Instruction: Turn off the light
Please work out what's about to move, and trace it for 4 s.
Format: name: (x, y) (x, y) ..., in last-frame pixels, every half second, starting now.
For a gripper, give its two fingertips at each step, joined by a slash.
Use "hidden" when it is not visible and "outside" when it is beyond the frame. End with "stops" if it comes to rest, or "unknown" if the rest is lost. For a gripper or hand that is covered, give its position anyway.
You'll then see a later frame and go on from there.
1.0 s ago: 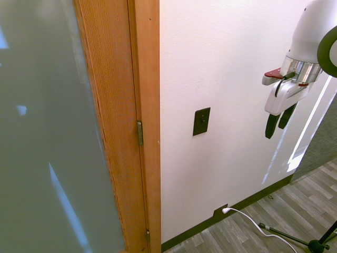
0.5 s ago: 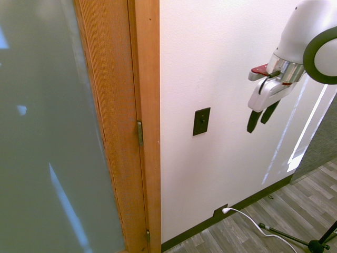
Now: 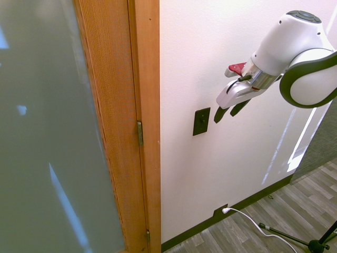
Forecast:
robot gripper: (216, 123)/(232, 116) (211, 120)/(230, 114) (203, 124)/(222, 119) (198, 124)/(215, 120) (202, 122)/(213, 119) (202, 122)/(205, 121) (202, 121)/(204, 120) (202, 123)/(204, 122) (212, 118)/(214, 117)

